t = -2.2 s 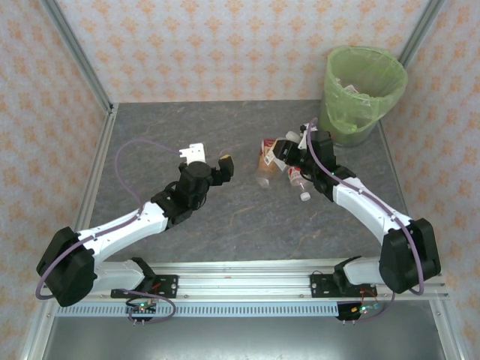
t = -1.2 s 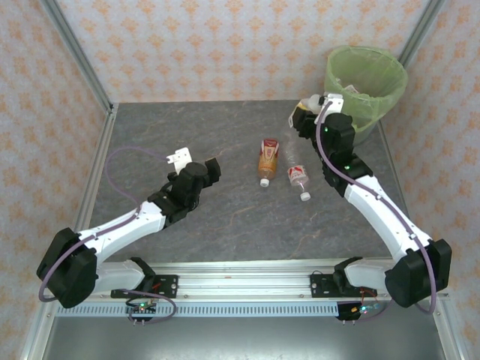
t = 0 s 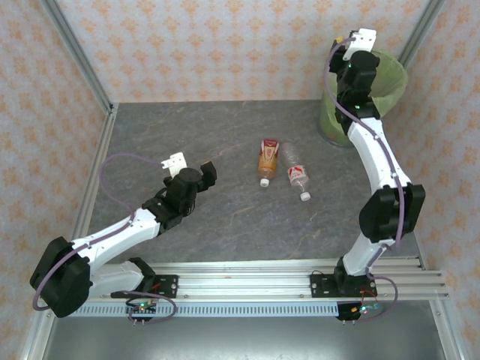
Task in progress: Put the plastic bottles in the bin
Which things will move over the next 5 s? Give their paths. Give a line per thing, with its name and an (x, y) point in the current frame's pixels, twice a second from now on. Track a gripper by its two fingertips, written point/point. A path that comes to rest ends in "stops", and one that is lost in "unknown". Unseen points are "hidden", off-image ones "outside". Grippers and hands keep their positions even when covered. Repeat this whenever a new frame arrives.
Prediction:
robot's left gripper: (181, 173)/(207, 164) (181, 172)/(206, 164) (182, 175)/(208, 167) (182, 175)/(207, 166) (184, 175)/(209, 167) (195, 174)/(220, 169) (204, 163)/(229, 158) stops
robot's right gripper: (341, 41)/(357, 43) (351, 42)/(366, 44) (352, 47)/(365, 51) (353, 45)/(375, 56) (353, 49)/(379, 63) (349, 46)/(380, 54) (300, 97)/(329, 93) (285, 135)/(309, 135) (283, 156)/(308, 156) (285, 163)/(305, 159) (287, 169)/(301, 166)

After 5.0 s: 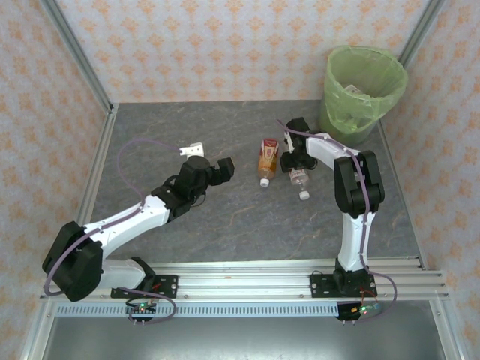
clear bottle with red label: (296, 168) (302, 164) (308, 151) (312, 135) (317, 106) (345, 70) (389, 58) (382, 61) (367, 65) (351, 70) (349, 69)
robot's right gripper: (287, 169)/(301, 166) (293, 165)/(306, 162) (302, 150)/(314, 148) (305, 129)/(319, 128) (310, 99)/(324, 99) (337, 61)/(351, 64) (384, 50)/(395, 59) (378, 53)/(390, 64) (369, 43)/(392, 54) (367, 43)/(396, 53) (349, 52)/(378, 58)

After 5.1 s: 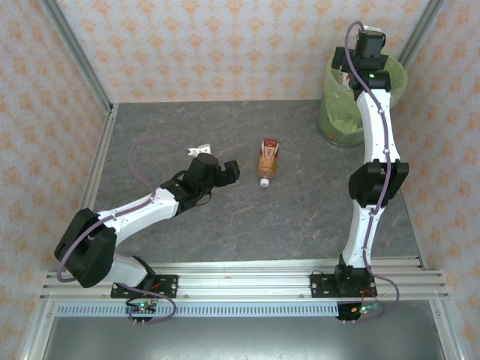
orange tea bottle: (268, 160) (268, 160) (268, 160) (268, 160) (268, 160) (268, 160) (268, 160) (269, 158) (271, 155) (274, 150) (285, 136)
robot's left gripper: (209, 171)/(233, 166) (211, 173)/(235, 168) (210, 173)/(235, 168) (188, 171)/(213, 161) (181, 176)/(206, 164) (179, 177)/(204, 166) (178, 178)/(203, 166) (177, 178)/(202, 166) (178, 179)/(203, 167) (184, 180)/(209, 169) (195, 176)/(220, 167)
robot's right gripper: (343, 54)/(373, 59) (328, 54)/(359, 54) (300, 91)/(329, 90) (280, 126)/(305, 129) (258, 141)/(282, 144) (254, 150)/(278, 152) (254, 154)/(278, 154) (256, 157)/(276, 157) (261, 158)/(277, 158) (265, 142)/(281, 142) (276, 123)/(293, 125)

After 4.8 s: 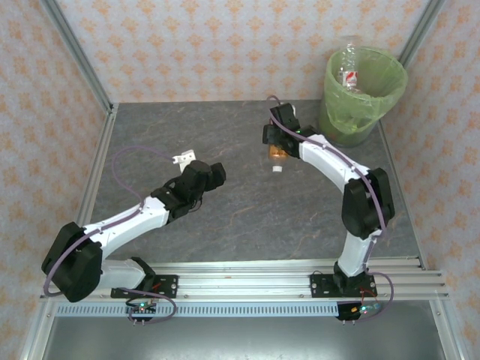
orange tea bottle: (278, 142) (299, 122) (323, 96) (342, 76) (362, 58) (364, 63) (368, 74) (372, 84) (374, 90) stops
robot's left gripper: (192, 176)/(217, 168) (197, 175)/(222, 167) (200, 172)/(225, 164) (202, 172)/(226, 164) (202, 172)/(226, 164) (201, 171)/(225, 163) (200, 171)/(225, 163) (200, 171)/(225, 163) (181, 161)/(208, 154) (117, 176)/(145, 164) (135, 172)/(161, 166)
robot's right gripper: (270, 134)/(286, 135) (290, 113)/(306, 116) (318, 83)/(336, 88) (337, 63)/(356, 68) (360, 43)/(380, 49) (358, 49)/(378, 52) (355, 56)/(374, 57) (373, 54)/(400, 59) (363, 59)/(395, 64) (347, 108)/(377, 116) (324, 168)/(348, 174)

